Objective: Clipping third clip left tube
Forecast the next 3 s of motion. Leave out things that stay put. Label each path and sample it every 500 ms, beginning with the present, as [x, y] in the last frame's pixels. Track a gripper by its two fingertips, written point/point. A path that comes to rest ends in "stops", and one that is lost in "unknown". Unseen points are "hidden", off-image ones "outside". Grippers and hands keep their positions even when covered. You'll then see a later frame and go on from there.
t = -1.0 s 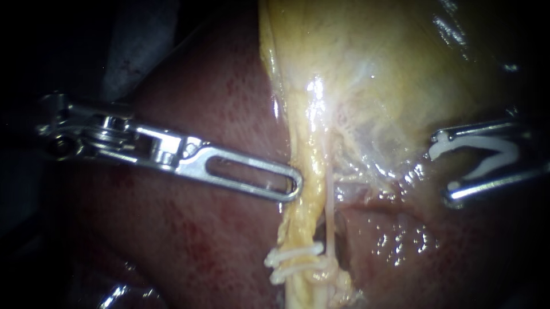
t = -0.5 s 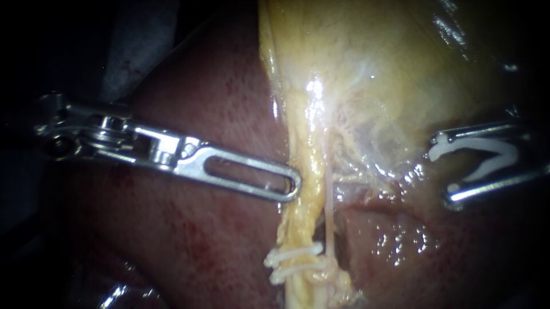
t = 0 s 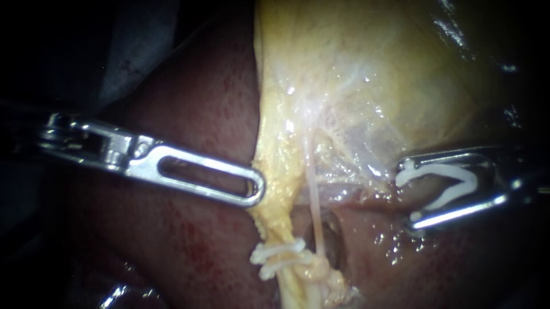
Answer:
white surgical clip: [437, 189] [386, 207] [328, 229] [296, 233] [275, 233] [272, 229] [270, 225]
left gripper: [264, 190]/[257, 186] [253, 188]/[246, 185] [255, 192]/[248, 188] [258, 194]/[251, 191] [261, 196]/[254, 192] [264, 196]/[257, 193] [266, 197]/[259, 194]
right gripper: [399, 166]/[410, 226] [350, 185]/[354, 247] [297, 207]/[295, 264] [267, 214]/[263, 265] [247, 216]/[242, 260] [242, 219]/[239, 249] [237, 222]/[237, 238]

